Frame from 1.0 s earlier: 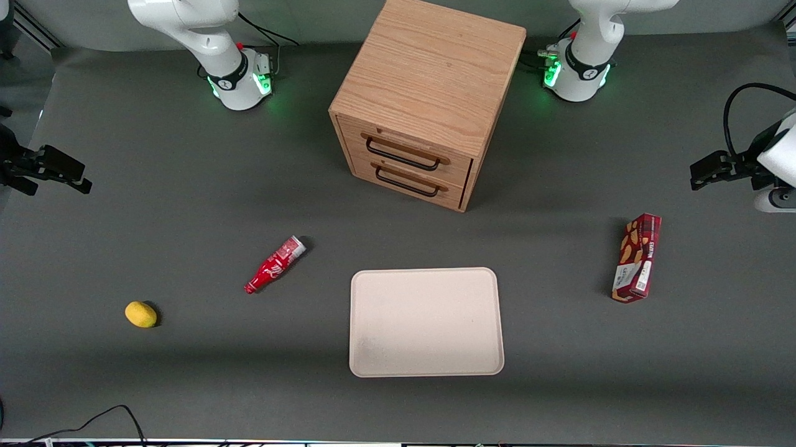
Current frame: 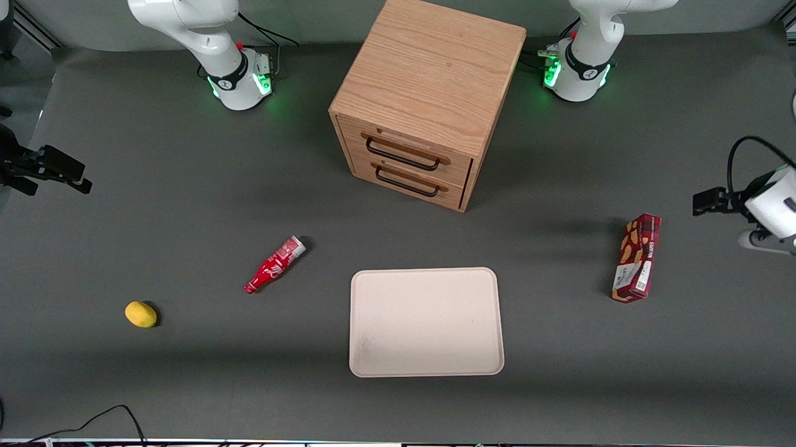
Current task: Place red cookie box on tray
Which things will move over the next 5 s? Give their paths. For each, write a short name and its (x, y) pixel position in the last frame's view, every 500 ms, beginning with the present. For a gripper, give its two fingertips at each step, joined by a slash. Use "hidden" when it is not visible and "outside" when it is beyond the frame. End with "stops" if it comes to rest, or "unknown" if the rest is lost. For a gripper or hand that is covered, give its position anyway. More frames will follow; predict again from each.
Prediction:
red cookie box: (636, 258) (636, 258) (636, 258) (636, 258) (637, 258) (638, 258) (641, 255) (678, 234) (721, 202) (694, 207) (590, 238)
gripper: (695, 211)/(746, 217) (665, 239)/(707, 247) (639, 252)/(678, 260) (628, 255)/(664, 263) (627, 257)/(657, 263) (638, 261)/(641, 261) (639, 260)/(641, 260) (678, 237)/(681, 238) (722, 206)/(725, 207) (696, 210)/(699, 211) (588, 244)/(591, 245)

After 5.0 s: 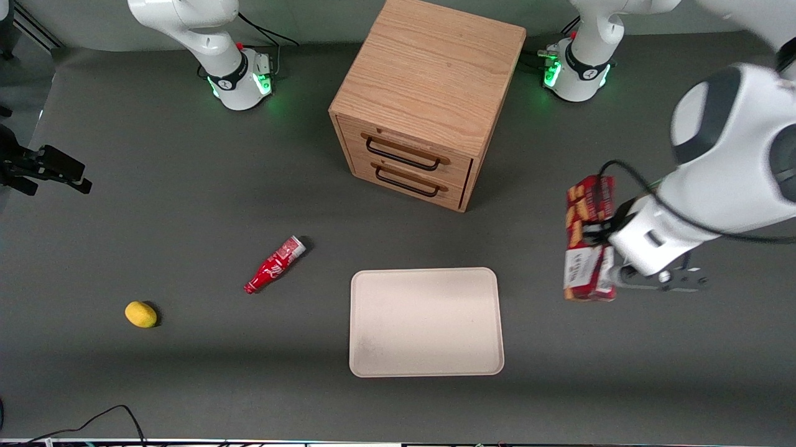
red cookie box: (590, 238) (517, 285) (490, 314) (481, 317) stops
gripper: (588, 244)/(591, 245) (492, 292)/(494, 292) (489, 320)/(491, 320) (480, 321)/(483, 321) (475, 321)/(479, 321) (461, 323)/(492, 320) (459, 324)/(496, 320) (492, 303)/(535, 299) (582, 254)/(633, 254) (660, 208)/(712, 208) (687, 183)/(741, 182)

